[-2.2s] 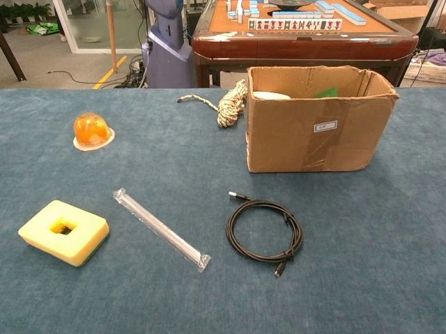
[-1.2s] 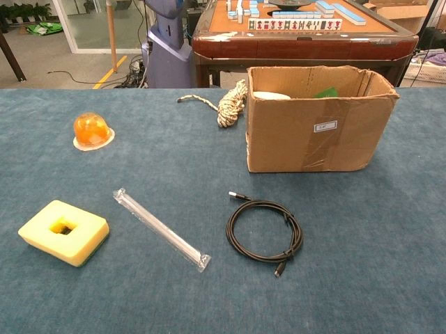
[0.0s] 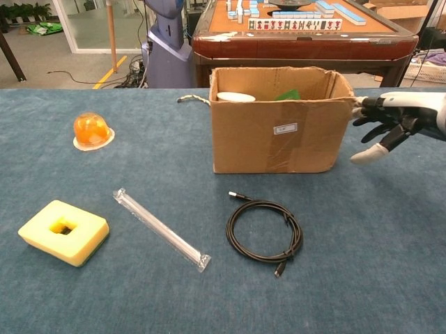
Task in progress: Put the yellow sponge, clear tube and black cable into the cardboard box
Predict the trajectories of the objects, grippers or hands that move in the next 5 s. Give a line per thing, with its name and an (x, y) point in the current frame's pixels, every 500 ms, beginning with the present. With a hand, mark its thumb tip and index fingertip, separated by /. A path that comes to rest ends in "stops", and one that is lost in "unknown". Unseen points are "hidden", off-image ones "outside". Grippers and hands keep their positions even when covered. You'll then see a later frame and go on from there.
cardboard box: (279, 119) (220, 119) (190, 120) (181, 121) stops
yellow sponge: (64, 232) (64, 232) (64, 232) (64, 232) (64, 232) (64, 232) (64, 232) (64, 232) (64, 232) (59, 238) (38, 197)
left robot hand: outside outside outside outside outside outside (5, 225)/(30, 163) (18, 245)/(78, 181) (33, 257)/(89, 201) (38, 253)/(72, 215) (14, 211)/(44, 174)
right robot hand: (351, 160)/(351, 114) (302, 161)/(291, 121) (271, 155)/(262, 114) (310, 150)/(294, 106) (357, 148)/(332, 99) outside outside outside outside outside outside

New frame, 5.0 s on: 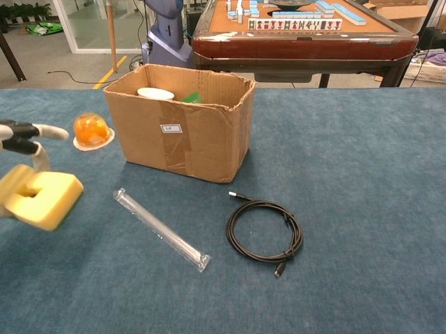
yellow sponge: (38, 197) (48, 81) (133, 68) (176, 86) (184, 103) stops
clear wrapped tube: (162, 230) (162, 230) (162, 230) (162, 230) (162, 230) (162, 230) (162, 230) (162, 230) (162, 230) (162, 230) (155, 241)
left robot hand: (14, 211)/(44, 174) (25, 100)/(49, 55) (113, 84)/(137, 45) (145, 72)/(179, 8) (123, 81)/(157, 12) (66, 110)/(78, 89) (64, 176)/(96, 150) (104, 217)/(131, 196) (123, 227)/(148, 208) (131, 233)/(153, 216) (133, 237)/(146, 225)

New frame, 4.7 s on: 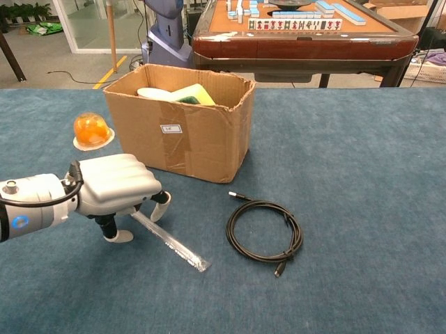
clear wrapped tube: (162, 234) (151, 247) (128, 240) (97, 200) (60, 126) (68, 55) (147, 52) (175, 72) (171, 92) (171, 96) (171, 96)
left robot hand: (132, 237)/(153, 220) (133, 238)/(142, 229) (117, 229)/(117, 219) (87, 191)/(85, 180) (50, 122)/(44, 107) (58, 56)/(49, 39) (139, 57)/(131, 43) (162, 73)/(163, 55) (154, 76)/(169, 49) (145, 88)/(169, 59) (156, 166)/(186, 139)

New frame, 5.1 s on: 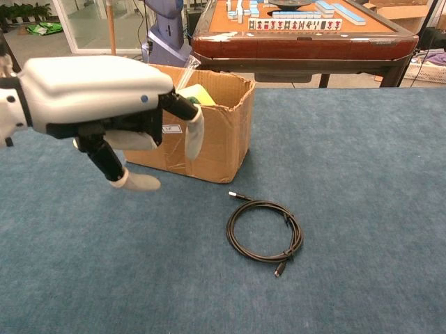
coiled black cable: (265, 232) (265, 232) (265, 232) (265, 232) (265, 232) (265, 232) (264, 233) (258, 237) (238, 238) (223, 238) (207, 237)
left robot hand: (159, 184)/(191, 158) (187, 222)/(216, 199) (185, 234)/(206, 216) (192, 246)/(213, 229) (209, 255)/(232, 237) (222, 262)/(245, 244) (223, 266)/(245, 251) (217, 263)/(234, 250) (194, 254)/(209, 242) (178, 251)/(194, 238) (174, 246)/(179, 237)

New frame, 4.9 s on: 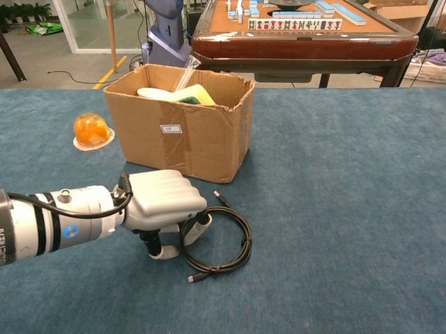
coiled black cable: (215, 239) (174, 227) (131, 181) (94, 111) (111, 63) (150, 42) (176, 64) (193, 86) stops
left robot hand: (178, 252)/(185, 244) (154, 224)/(155, 212) (126, 164)/(121, 149) (102, 88)/(95, 74) (118, 38)/(113, 22) (157, 16)/(155, 0) (171, 37)/(171, 17) (167, 55)/(185, 20) (119, 63)/(115, 41) (59, 83)/(56, 60) (12, 105)/(31, 69)

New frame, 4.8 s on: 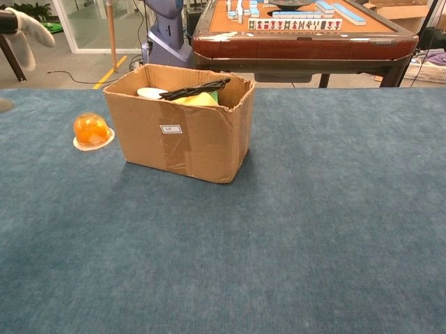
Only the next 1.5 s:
robot's left hand: (22, 77) outside outside outside

